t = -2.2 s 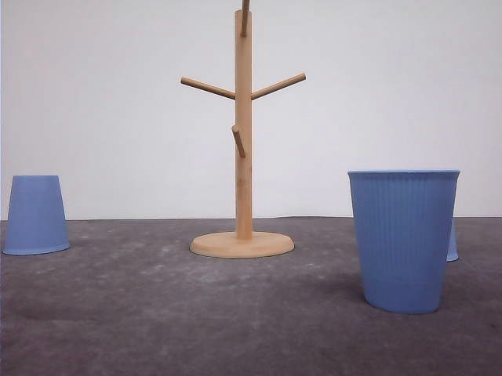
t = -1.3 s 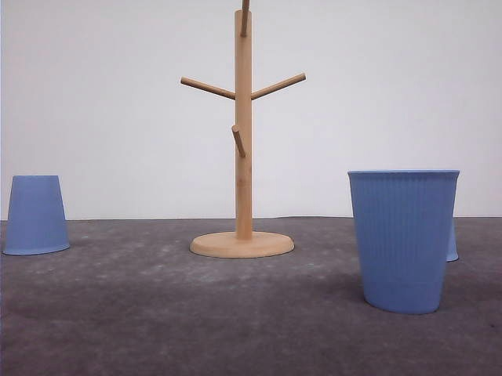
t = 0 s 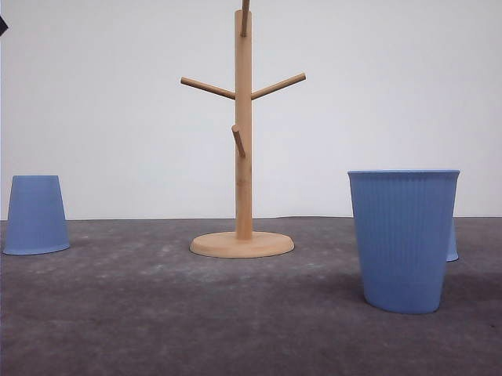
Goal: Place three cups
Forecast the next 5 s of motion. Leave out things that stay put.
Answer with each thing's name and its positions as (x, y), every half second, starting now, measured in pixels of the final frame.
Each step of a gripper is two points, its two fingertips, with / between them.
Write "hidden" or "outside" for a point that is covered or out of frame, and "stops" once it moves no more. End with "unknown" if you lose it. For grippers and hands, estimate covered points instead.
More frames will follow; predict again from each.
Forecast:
blue ribbed cup: (36, 216) (36, 216) (36, 216) (36, 216) (36, 216) (36, 216) (40, 216) (42, 191) (65, 114) (92, 62) (125, 60)
left gripper: (7, 28)/(0, 43) outside (44, 72)/(0, 82) (76, 125)/(9, 130) (79, 166)/(15, 172) (76, 195)/(12, 203) (67, 196)/(15, 202) (64, 171)/(16, 175) (77, 88)/(35, 108) (95, 32)/(63, 66) (125, 29)/(98, 67)

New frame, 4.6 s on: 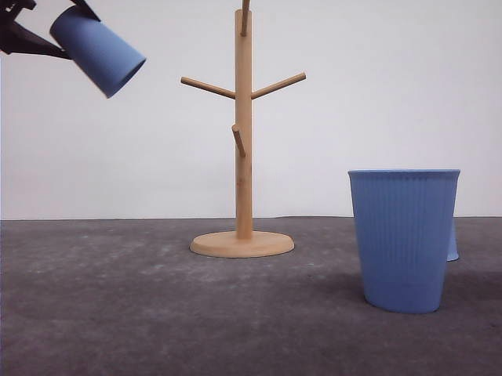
blue ribbed cup: (98, 52) (134, 63) (167, 79) (180, 86) (189, 90) (190, 92) (192, 99) (192, 103) stops
left gripper: (100, 21)/(71, 58) (135, 31)/(107, 70) (167, 49)/(143, 88) (180, 56)/(156, 95) (188, 60)/(163, 99) (191, 56)/(164, 101) (176, 47)/(143, 102) (107, 61)/(61, 105) (48, 69)/(7, 100) (28, 90)/(0, 110) (26, 95)/(0, 114)
right gripper: outside outside outside outside outside outside outside outside outside (464, 96)/(500, 111) (402, 131)/(476, 141)

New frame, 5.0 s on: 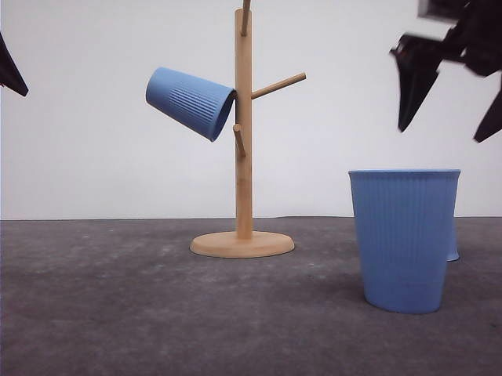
blue ribbed cup: (424, 221) (424, 221) (422, 221) (421, 156) (401, 66) (361, 61) (325, 71) (302, 83) (296, 92) (296, 97) (295, 99)
right gripper: (402, 131)/(476, 141) (393, 177)/(460, 182) (397, 196)/(450, 198) (403, 133)/(452, 138) (389, 43)/(434, 58) (354, 34)/(389, 62) (321, 42)/(352, 75) (300, 53)/(330, 88) (295, 59)/(329, 96) (300, 61)/(336, 98) (306, 61)/(344, 99)

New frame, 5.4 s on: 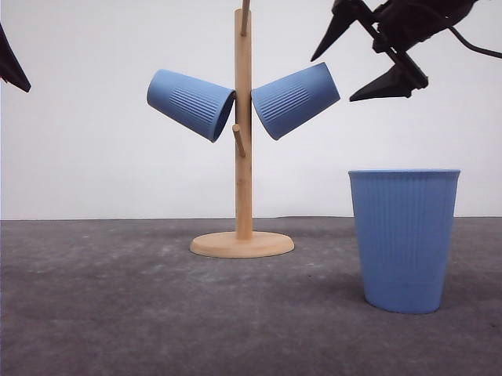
blue ribbed cup: (403, 238) (403, 238) (403, 238) (403, 238) (403, 238) (403, 238) (409, 227) (358, 147) (267, 25) hidden hidden
left gripper: (28, 91)/(0, 110) (27, 93)/(0, 113) (25, 96)/(0, 115) (24, 97)/(0, 116) (24, 97)/(0, 116) (24, 97)/(0, 116) (24, 97)/(0, 116) (40, 76)/(21, 86) (67, 41)/(55, 36) outside outside
right gripper: (311, 61)/(350, 99) (369, 66)/(408, 102) (427, 71)/(467, 104) (456, 71)/(492, 107) (435, 99)/(443, 129) (408, 176)/(385, 194) (405, 199)/(384, 219) (368, 122)/(351, 133) (302, 0)/(286, 0) outside outside

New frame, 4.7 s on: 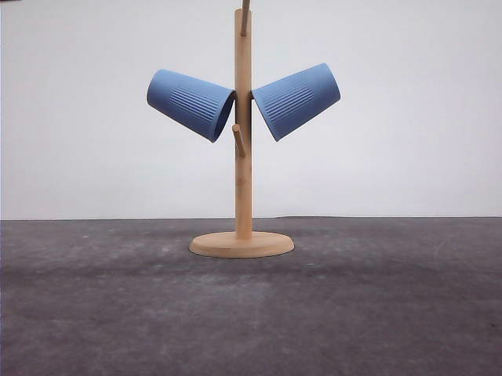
blue ribbed cup: hidden hidden hidden hidden hidden hidden (165, 2) (138, 49) (153, 91) (208, 105) (224, 119)
left gripper: outside outside outside outside outside outside (129, 0)/(112, 2) (125, 14)/(90, 57) (161, 61)/(102, 85) (222, 86)/(167, 94) (239, 107)/(186, 109)

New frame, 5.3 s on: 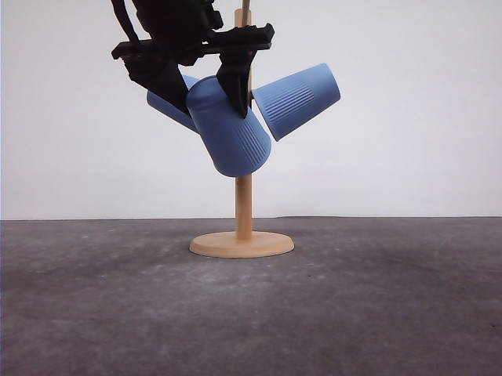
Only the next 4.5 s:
blue ribbed cup: (229, 127) (232, 138) (235, 149) (237, 156) stops
left gripper: (245, 117)/(193, 117) (247, 127)/(191, 126) (249, 136)/(189, 134) (245, 125)/(180, 129) (232, 82)/(161, 104) (84, 6)/(27, 31) outside outside outside outside
right gripper: outside outside outside outside outside (435, 16)/(486, 0) (471, 59)/(500, 77) (487, 75)/(500, 100) stops

